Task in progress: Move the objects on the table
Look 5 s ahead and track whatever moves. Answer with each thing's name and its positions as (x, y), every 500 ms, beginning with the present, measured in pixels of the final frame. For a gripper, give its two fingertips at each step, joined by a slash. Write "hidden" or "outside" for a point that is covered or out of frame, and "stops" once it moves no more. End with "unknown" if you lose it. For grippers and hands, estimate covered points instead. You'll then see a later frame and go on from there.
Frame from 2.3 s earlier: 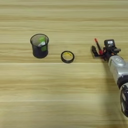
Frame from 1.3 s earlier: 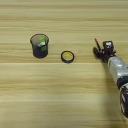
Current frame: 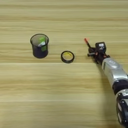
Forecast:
red and black marker: (90, 48) (80, 51) (77, 52) (77, 52) (77, 53) (77, 53) hidden hidden (77, 53) stops
black robot gripper: (89, 49)/(92, 47) (79, 51)/(81, 50) (74, 52)/(78, 50) (71, 50)/(79, 47) (68, 49)/(80, 44) (62, 49)/(77, 41) (52, 52)/(66, 39) (43, 53)/(55, 38) (37, 51)/(48, 34) (34, 52)/(44, 35) (39, 50)/(44, 37)

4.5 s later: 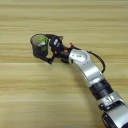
white marker with black cap: (41, 45) (41, 45) (40, 45) (40, 45) (40, 43) (40, 39) (40, 36) (43, 33) (46, 30) (55, 26) (63, 28)
black mesh pen holder: (40, 46) (40, 46) (40, 46) (39, 46) (39, 46) (39, 45) (38, 44) stops
green block: (43, 44) (43, 44) (43, 44) (42, 44) (42, 44) (42, 43) (41, 43) stops
black robot gripper: (34, 52)/(44, 35) (39, 50)/(44, 37) (39, 47)/(43, 38) (39, 44)/(41, 39) (39, 41)/(41, 38) (39, 38)/(42, 35) (40, 35)/(42, 31) (42, 32)/(44, 29) (46, 29)/(48, 26) (55, 24)/(58, 21) (63, 26)/(66, 23)

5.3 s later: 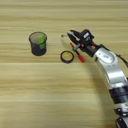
white marker with black cap: (67, 35) (68, 41) (68, 46) (66, 49) (66, 50) (68, 50) (70, 49) (72, 48) stops
black robot gripper: (67, 33)/(70, 30) (68, 39)/(71, 37) (69, 46)/(72, 43) (69, 52)/(72, 49) (69, 57)/(74, 53) (67, 59)/(76, 53) (65, 60)/(77, 52) (64, 62)/(79, 52) (62, 62)/(76, 51) (60, 61)/(73, 51) (59, 61)/(71, 51)

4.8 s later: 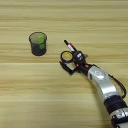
black tape roll: (67, 57) (67, 57) (66, 57) (68, 53) (77, 50) (90, 48) (97, 48) (96, 49) stops
black robot gripper: (59, 61)/(72, 51) (59, 61)/(71, 52) (60, 61)/(70, 52) (61, 56)/(71, 48) (70, 51)/(81, 45) (83, 48)/(94, 44) (90, 47)/(102, 44) (88, 48)/(102, 44) (85, 49)/(101, 45) (79, 50)/(95, 46) (74, 51)/(90, 47)

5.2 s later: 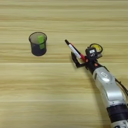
red and black marker: (79, 52) (79, 52) (79, 52) (79, 52) (77, 52) (74, 53) (75, 52) (80, 52) (84, 51) (88, 51) (88, 51)
white marker with black cap: (73, 49) (73, 49) (73, 49) (73, 49) (72, 49) (70, 50) (69, 49) (69, 49) (70, 49) stops
black robot gripper: (71, 52)/(88, 47) (71, 57)/(87, 51) (75, 57)/(90, 52) (73, 58)/(87, 53) (73, 58)/(82, 55) (73, 58)/(79, 56) (76, 57)/(79, 56) (80, 57)/(84, 55) (85, 56)/(88, 54) (88, 55)/(92, 53) (84, 53)/(93, 51)

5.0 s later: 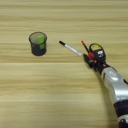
white marker with black cap: (70, 48) (70, 48) (70, 48) (70, 48) (70, 48) (70, 48) (69, 48) (66, 49) (65, 50) (63, 51) (62, 52)
black robot gripper: (84, 53)/(93, 51) (77, 54)/(89, 50) (71, 54)/(85, 48) (68, 55)/(82, 49) (68, 57)/(81, 51) (70, 56)/(80, 52) (71, 55)/(77, 52) (70, 55)/(72, 53) (68, 57)/(70, 56) (71, 53)/(75, 51) (76, 47)/(81, 45)

